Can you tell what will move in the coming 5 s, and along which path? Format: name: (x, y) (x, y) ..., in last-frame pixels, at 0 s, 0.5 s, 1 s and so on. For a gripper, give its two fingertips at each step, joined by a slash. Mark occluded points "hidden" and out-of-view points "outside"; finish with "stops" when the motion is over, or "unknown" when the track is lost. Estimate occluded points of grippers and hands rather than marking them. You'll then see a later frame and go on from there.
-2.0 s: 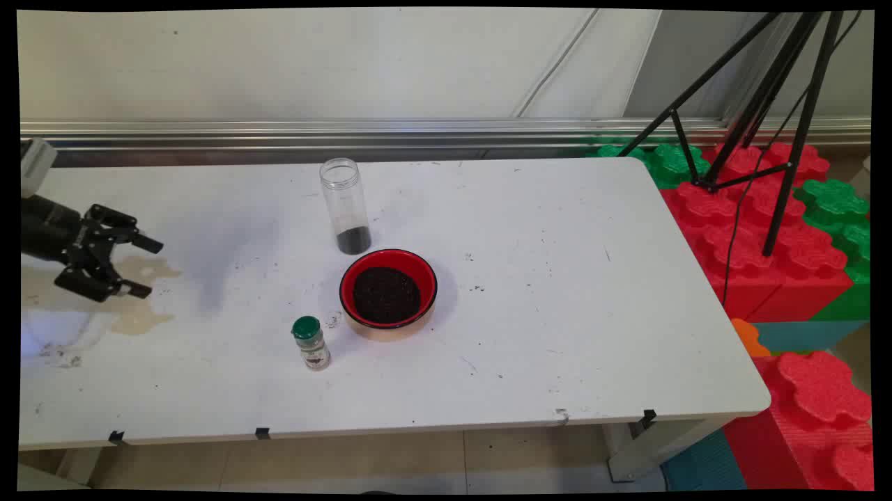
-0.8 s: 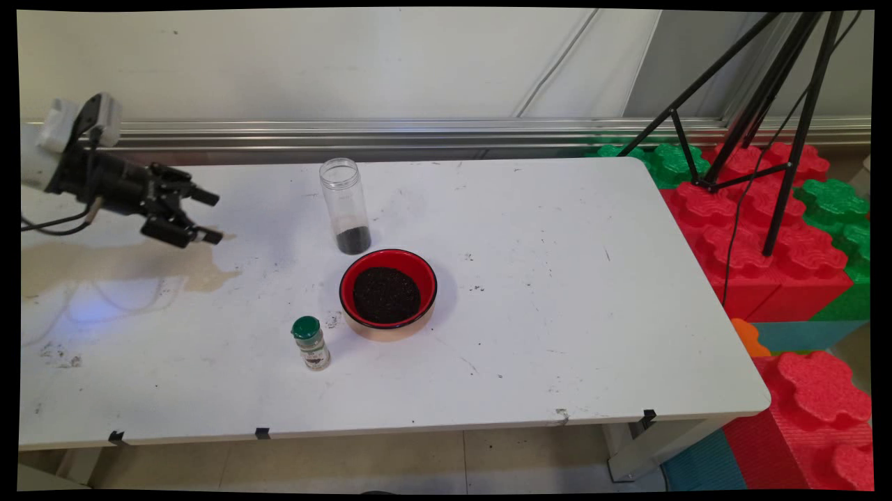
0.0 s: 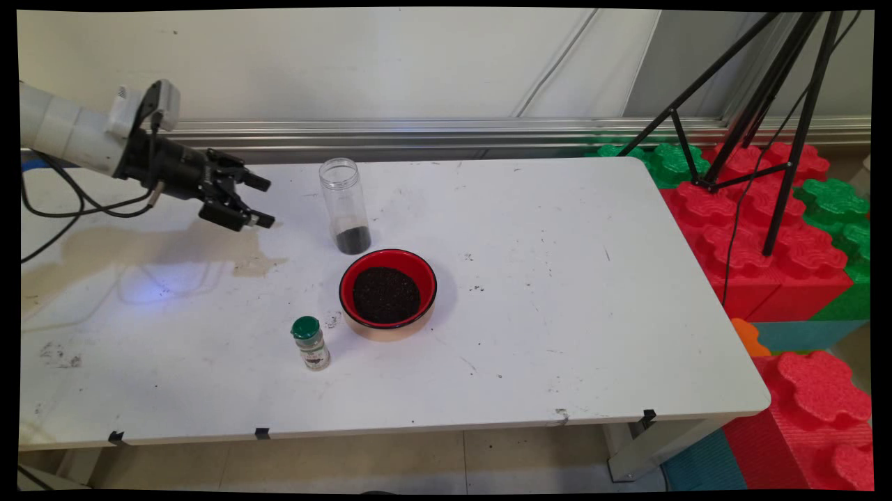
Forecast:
robot gripper: (273, 223)/(269, 185) (299, 228)/(297, 191) (326, 230)/(322, 193) (345, 229)/(339, 192) (356, 230)/(348, 197) (361, 231)/(352, 198) (360, 232)/(352, 199) (360, 233)/(351, 200) (362, 234)/(352, 200) (365, 234)/(355, 200) (369, 233)/(358, 200)

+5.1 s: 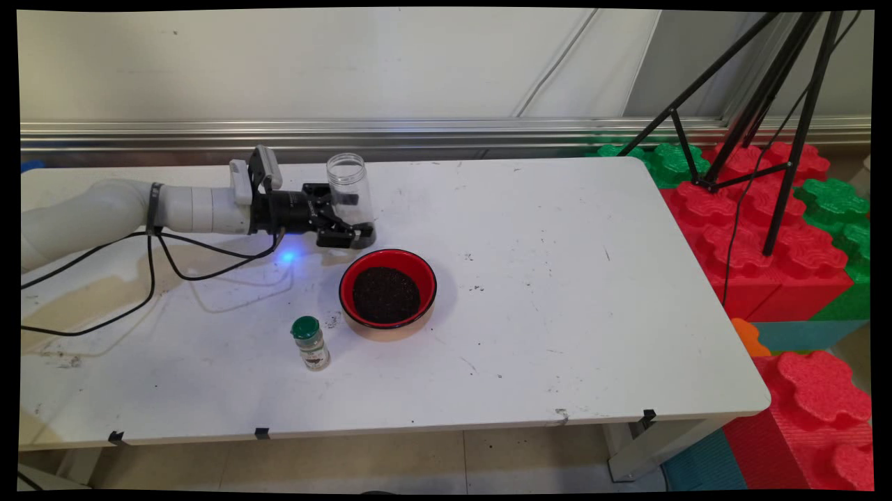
robot gripper: (369, 232)/(358, 200) (371, 229)/(365, 206) (367, 230)/(362, 207) (365, 231)/(361, 202) (363, 230)/(360, 197) (362, 231)/(361, 195) (366, 230)/(367, 194) (369, 226)/(372, 192) (372, 221)/(377, 191) (375, 216)/(382, 189) (379, 205)/(386, 181)

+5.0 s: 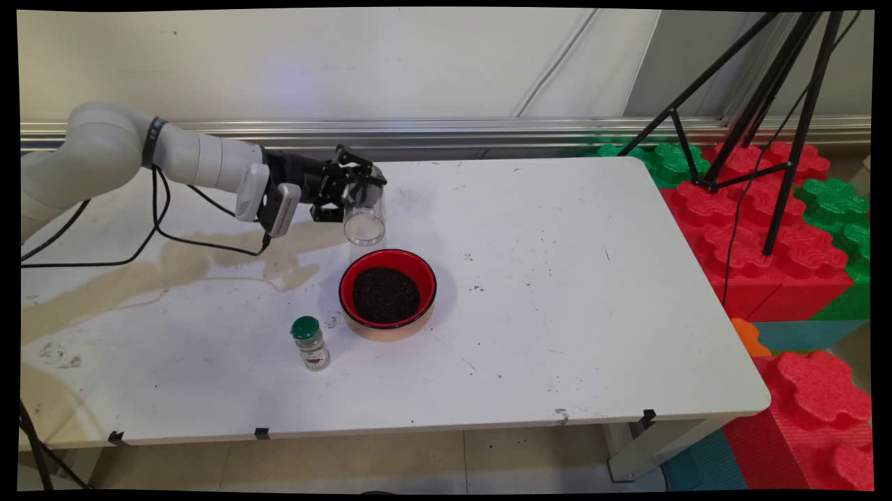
clear plastic jar: (364, 205) (367, 194) (375, 182) (383, 180) (389, 184) (391, 186) (390, 184) (389, 181) (388, 181) (385, 185) (384, 190)
robot gripper: (379, 205)/(386, 181) (382, 191)/(391, 170) (390, 175)/(399, 157) (399, 170)/(407, 154) (404, 173)/(414, 158) (408, 175)/(417, 162) (408, 172)/(416, 161) (408, 167)/(416, 155) (408, 165)/(416, 155) (406, 168)/(414, 158) (405, 173)/(413, 165)

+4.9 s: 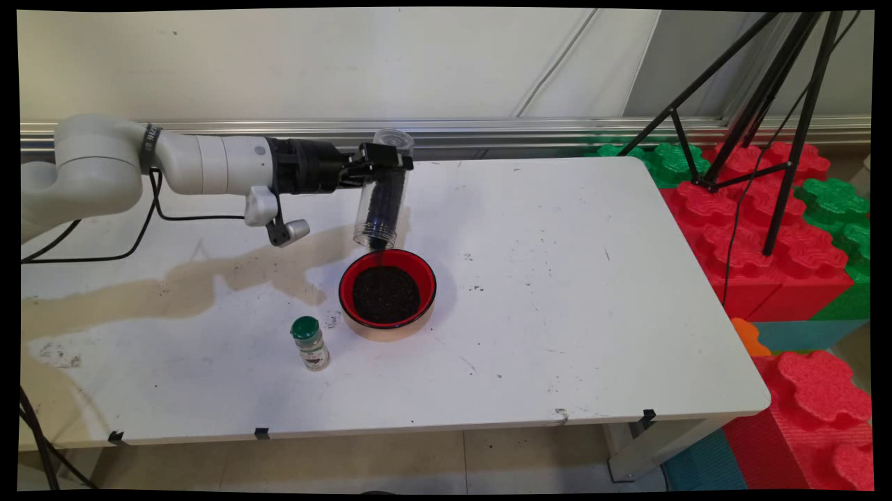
clear plastic jar: (383, 189) (387, 193) (390, 194) (391, 196) (393, 198) (399, 198) (402, 198) (408, 196) (412, 194) (410, 194) (403, 200)
robot gripper: (404, 173)/(413, 164) (408, 175)/(416, 169) (412, 176)/(420, 172) (414, 177)/(423, 175) (415, 178)/(425, 178) (420, 177)/(430, 178) (423, 176)/(434, 182) (425, 172)/(440, 182) (426, 169)/(443, 181) (426, 169)/(442, 182) (422, 174)/(439, 188)

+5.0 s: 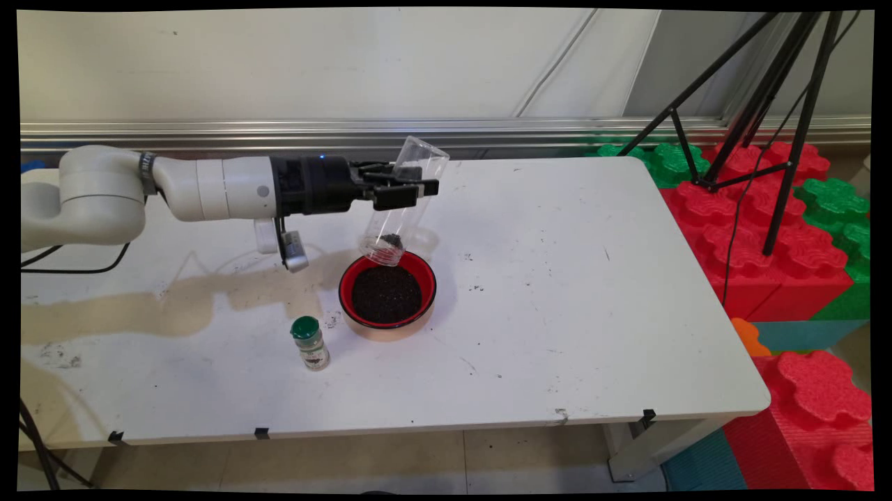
clear plastic jar: (403, 200) (400, 203) (396, 203) (385, 200) (381, 192) (377, 173) (372, 147) (368, 116) (369, 98) (377, 106) (382, 132)
robot gripper: (422, 174)/(439, 188) (419, 177)/(435, 191) (414, 177)/(429, 188) (407, 178)/(418, 179) (401, 174)/(411, 165) (393, 163)/(403, 142) (385, 150)/(395, 117) (379, 139)/(386, 99) (381, 135)/(386, 98) (392, 146)/(392, 114) (398, 168)/(396, 141)

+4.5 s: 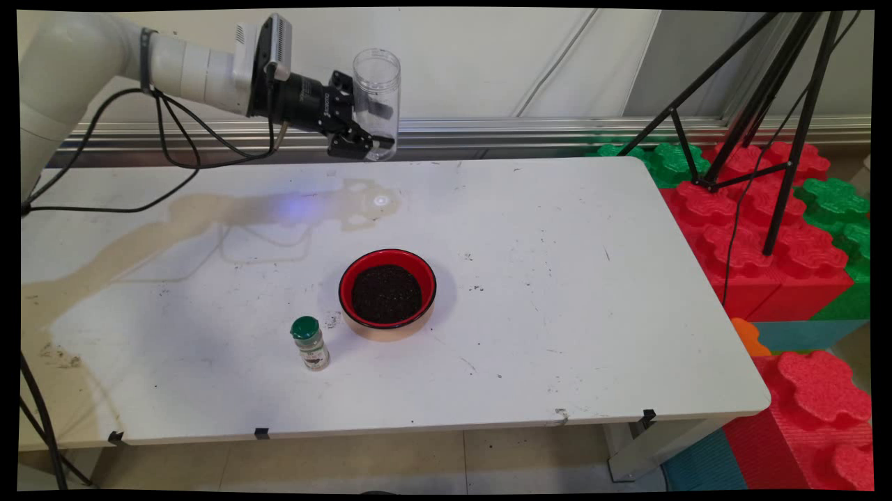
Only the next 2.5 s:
clear plastic jar: (376, 104) (382, 130) (388, 156) (391, 176) (390, 185) (389, 191)
robot gripper: (392, 145)/(392, 113) (397, 167)/(396, 139) (403, 189)/(400, 166) (407, 207)/(402, 186) (406, 217)/(400, 193) (406, 224)/(399, 198)

